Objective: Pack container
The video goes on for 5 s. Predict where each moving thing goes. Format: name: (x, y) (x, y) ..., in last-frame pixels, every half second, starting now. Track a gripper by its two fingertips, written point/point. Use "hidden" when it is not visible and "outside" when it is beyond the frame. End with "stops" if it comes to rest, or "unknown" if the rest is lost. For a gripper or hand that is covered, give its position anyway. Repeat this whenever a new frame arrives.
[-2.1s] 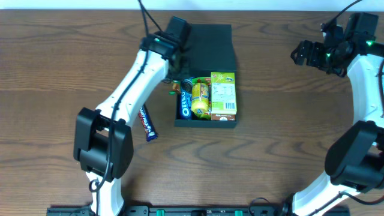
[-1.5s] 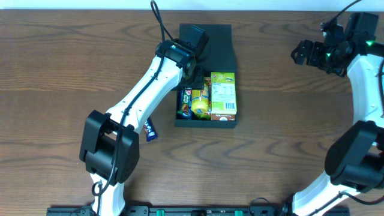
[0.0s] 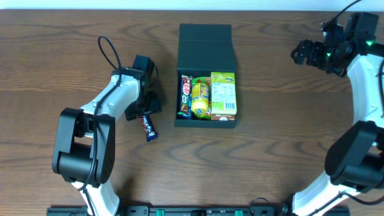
dark green lidded box: (206, 77) (206, 77) (206, 77) (206, 77) (206, 77) (206, 77) (206, 77) (204, 77) (200, 77) stops
red and green KitKat bar: (185, 96) (185, 96) (185, 96) (185, 96) (184, 96) (183, 96) (182, 96) (180, 96) (176, 97) stops
blue Dairy Milk bar: (146, 122) (146, 122) (148, 118) (169, 79) (176, 83) (183, 88) (189, 91) (186, 91) (182, 92) stops
robot's left gripper: (137, 117)/(155, 112) (139, 119)/(154, 115) (144, 115)/(149, 114) (168, 71)/(173, 71) (184, 77)/(199, 79) (180, 77)/(199, 79) (156, 62)/(157, 62) (148, 84)/(148, 84) (148, 83)/(149, 82) (148, 81)/(149, 81) (149, 77)/(149, 77)
robot's right gripper: (293, 54)/(318, 61) (293, 54)/(318, 61) (293, 54)/(318, 61) (293, 54)/(318, 61) (292, 55)/(318, 62) (292, 56)/(318, 63) (275, 63)/(275, 63) (233, 92)/(233, 92) (228, 90)/(228, 90) (230, 100)/(230, 100) (226, 102)/(226, 102)

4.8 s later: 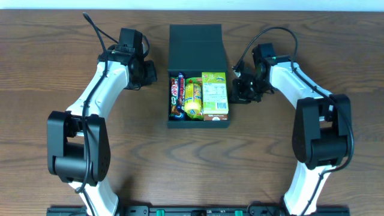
dark green lidded box: (197, 77) (196, 77) (196, 77) (195, 77) (195, 76) (194, 75) (195, 71) (195, 66) (195, 65) (196, 67) (196, 84)
robot's left gripper: (149, 79)/(149, 79) (149, 74)/(150, 74) (156, 67)/(156, 67) (163, 64)/(164, 64) (166, 60)/(166, 60) (165, 56)/(165, 56) (166, 45)/(166, 45) (168, 24)/(169, 24) (173, 27)/(174, 27) (172, 29)/(172, 29) (176, 48)/(176, 47)
robot's right gripper: (228, 102)/(228, 102) (226, 97)/(226, 97) (231, 71)/(231, 71) (225, 68)/(225, 68) (219, 64)/(219, 64) (218, 59)/(218, 59) (219, 55)/(219, 55) (223, 49)/(223, 49) (224, 46)/(224, 46) stops

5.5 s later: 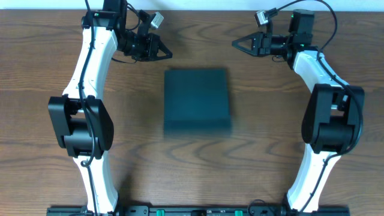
robot's left gripper: (171, 55)/(171, 55) (155, 62)/(156, 62) (131, 62)/(132, 62) (126, 106)/(127, 107) (108, 136)/(141, 146) (108, 136)/(141, 146) (87, 127)/(124, 134) (88, 136)/(121, 135) (93, 134)/(124, 132) stops
robot's right gripper: (234, 43)/(234, 43) (246, 42)/(246, 42) (268, 31)/(268, 31) (259, 79)/(259, 79) (249, 141)/(278, 135) stops

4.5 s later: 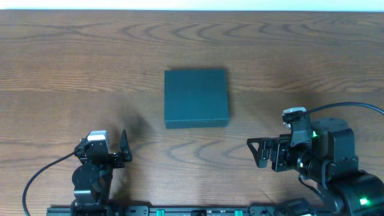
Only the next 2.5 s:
robot's right gripper: (248, 142)/(278, 137) (248, 142)/(278, 137) (262, 149)/(295, 141) (249, 159)/(277, 149) (245, 161)/(271, 150) (245, 161)/(271, 150)

